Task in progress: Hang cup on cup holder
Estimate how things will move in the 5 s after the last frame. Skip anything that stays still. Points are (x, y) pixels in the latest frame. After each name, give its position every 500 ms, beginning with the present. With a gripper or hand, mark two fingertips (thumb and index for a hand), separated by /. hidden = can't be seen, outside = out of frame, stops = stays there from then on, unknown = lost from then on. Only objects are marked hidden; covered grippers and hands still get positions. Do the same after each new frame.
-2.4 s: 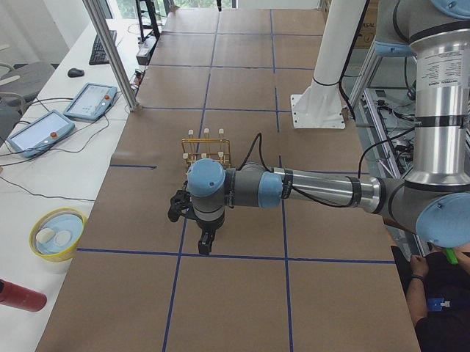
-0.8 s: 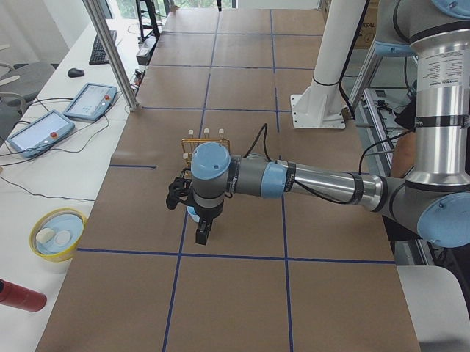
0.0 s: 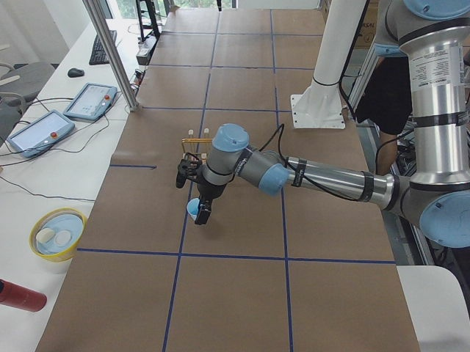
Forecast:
black two-finger gripper: (199, 224)/(201, 219) (208, 215)/(209, 207) (213, 211)/(211, 200) (214, 211)/(211, 195) (216, 211)/(211, 191) (212, 214)/(207, 193) (208, 217)/(203, 197) (206, 219)/(201, 198) (204, 221)/(200, 200) (202, 223)/(198, 201) (201, 225)/(197, 202)
human hand on the left: outside outside outside outside outside outside outside outside outside (46, 32)/(44, 37) (17, 74)/(17, 80)

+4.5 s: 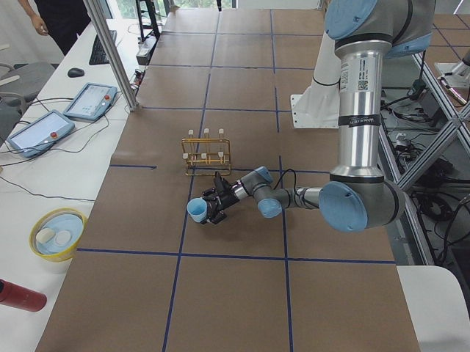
light blue cup: (197, 210) (197, 210) (197, 210) (197, 209) (195, 199) (194, 189) (197, 176) (204, 162) (210, 147) (211, 139) (210, 134)
black two-finger gripper: (202, 223)/(198, 201) (201, 225)/(197, 202) (201, 225)/(196, 202) (200, 222)/(196, 201) (197, 212)/(194, 190) (195, 202)/(193, 179) (197, 185)/(195, 166) (201, 165)/(198, 152) (205, 145)/(201, 138) (209, 133)/(202, 134) (211, 126)/(202, 135)
human hand on the left: (47, 31)/(45, 35) (18, 73)/(18, 78) (36, 69)/(38, 74) (58, 61)/(61, 65) (67, 64)/(70, 69) (76, 68)/(80, 72) stops
human hand on the right: outside (90, 23)/(95, 23) (75, 41)/(81, 41) (62, 58)/(67, 56) outside outside outside outside outside outside outside

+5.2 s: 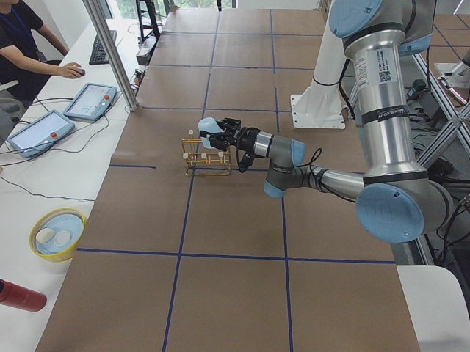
light blue cup: (209, 133) (214, 137) (218, 141) (218, 143) (217, 144) (217, 146) (219, 154) (220, 161) stops
black two-finger gripper: (212, 124)/(202, 136) (216, 128)/(207, 141) (219, 132)/(211, 145) (219, 134)/(212, 147) (219, 135)/(211, 148) (218, 136)/(211, 149) (218, 136)/(212, 151) (217, 136)/(212, 153) (218, 133)/(211, 144) (218, 130)/(210, 134) (204, 138)/(200, 135)

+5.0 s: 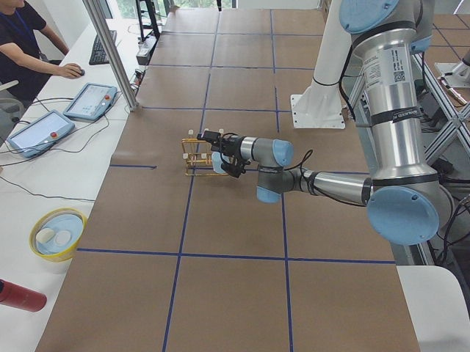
black two-finger gripper: (202, 139)/(198, 136) (203, 170)/(197, 166) (204, 200)/(195, 197) (206, 224)/(197, 223) (210, 240)/(203, 239) (215, 250)/(211, 248) (221, 260)/(220, 257) (223, 263)/(223, 260) (222, 261)/(222, 258) (221, 259)/(221, 256) (218, 258)/(218, 255)
human hand on the right: outside outside outside outside outside outside (94, 43)/(100, 40) (94, 43)/(100, 40) (94, 43)/(100, 40) (94, 44)/(100, 40) (65, 31)/(67, 27)

